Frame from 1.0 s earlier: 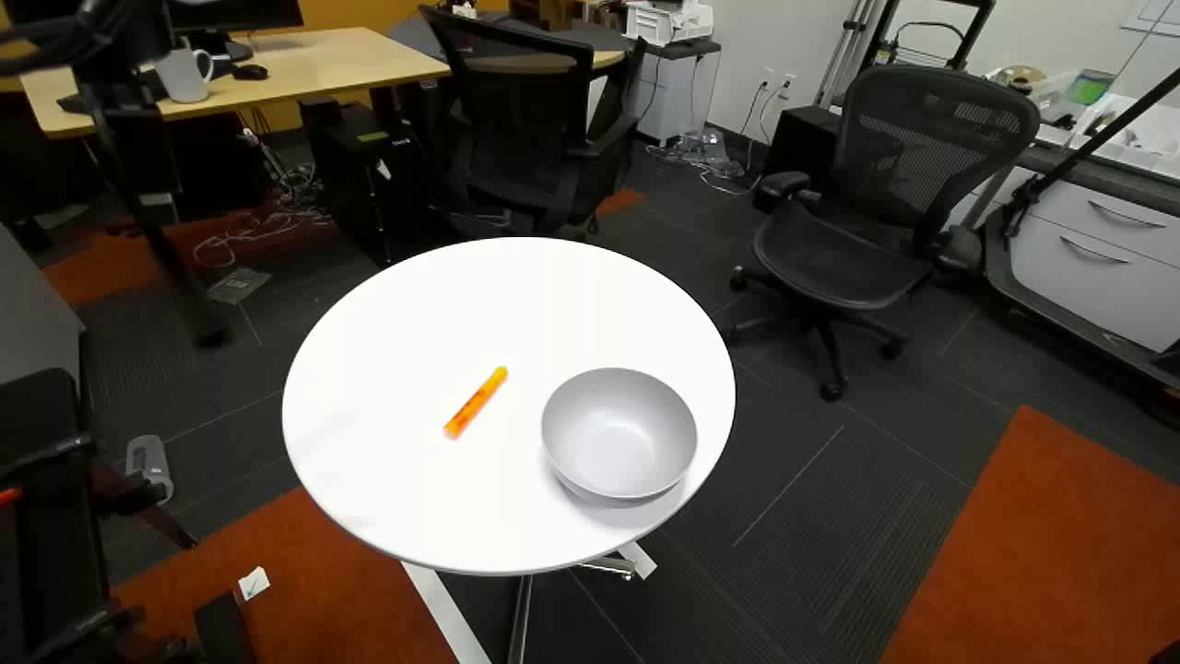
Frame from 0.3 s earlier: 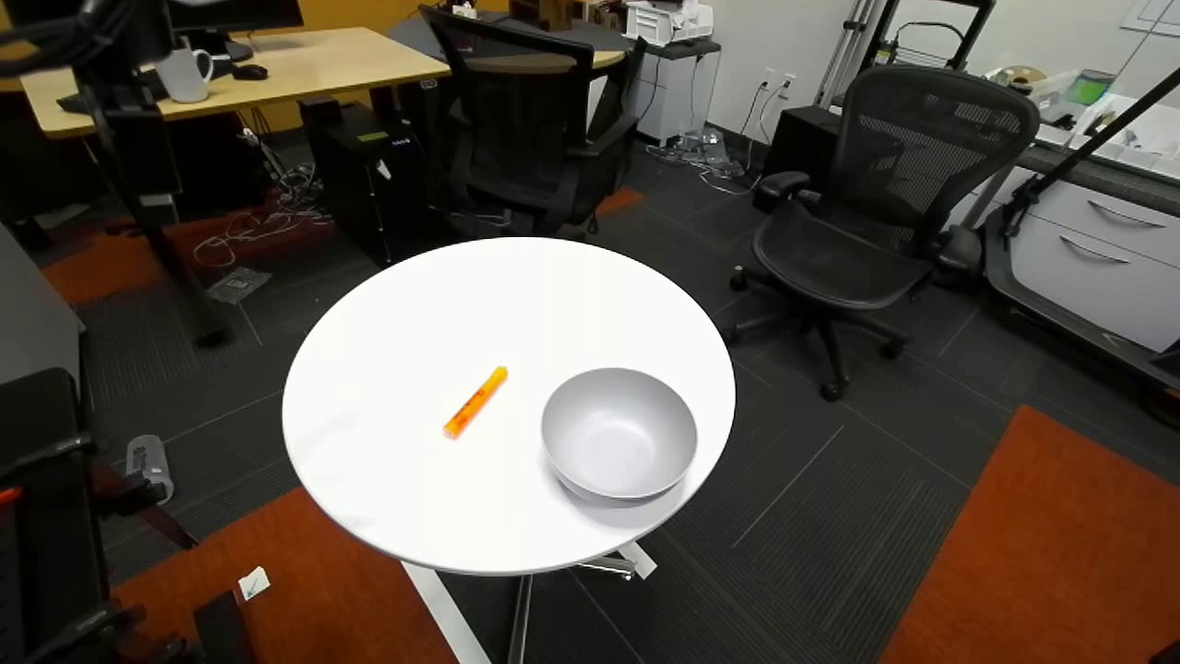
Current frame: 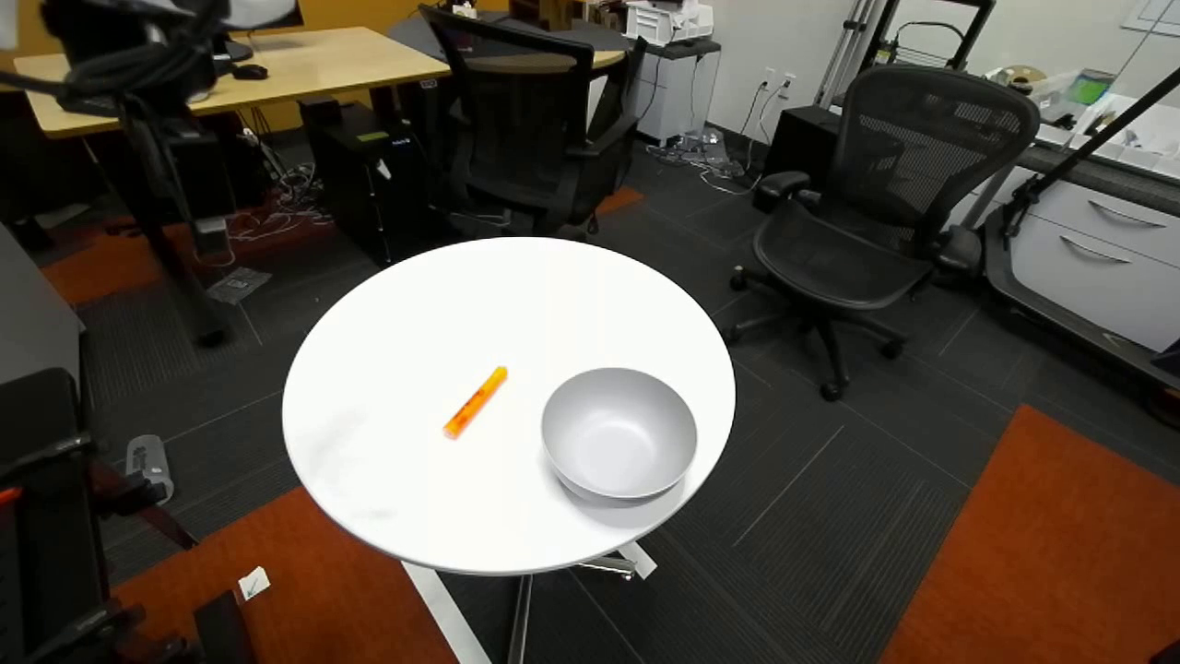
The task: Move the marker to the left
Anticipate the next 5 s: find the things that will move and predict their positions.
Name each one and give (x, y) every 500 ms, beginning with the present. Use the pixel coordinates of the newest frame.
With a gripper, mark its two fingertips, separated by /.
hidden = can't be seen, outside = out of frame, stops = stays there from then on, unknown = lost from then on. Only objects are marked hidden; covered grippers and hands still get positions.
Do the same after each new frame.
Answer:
orange marker: (476, 402) (476, 402) (476, 402) (476, 402) (476, 402) (476, 402) (477, 402) (479, 393) (465, 346) (452, 300) (443, 266)
gripper: (219, 248)/(177, 195) (341, 308)/(276, 274) (445, 325)/(377, 303) (496, 345)/(434, 325) (512, 382)/(453, 358) (515, 395)/(460, 369) (506, 406)/(467, 387) (501, 397)/(491, 391) (501, 329)/(491, 323) (481, 266)/(476, 258) (454, 271)/(453, 261)

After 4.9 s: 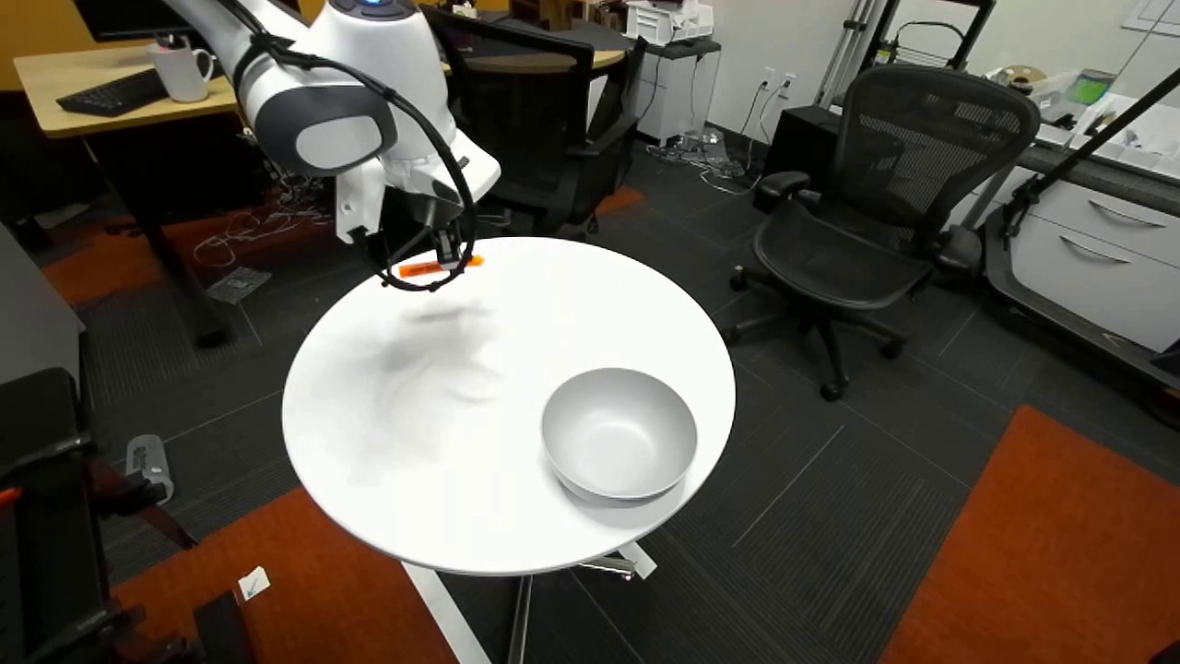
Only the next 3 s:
orange marker: (442, 266) (445, 268) (448, 277) (451, 289) stops
gripper: (460, 271)/(458, 262) (454, 267)/(456, 257) (464, 289)/(468, 280) (456, 296)/(465, 276) (449, 282)/(468, 240) (426, 252)/(444, 207) (420, 238)/(437, 192)

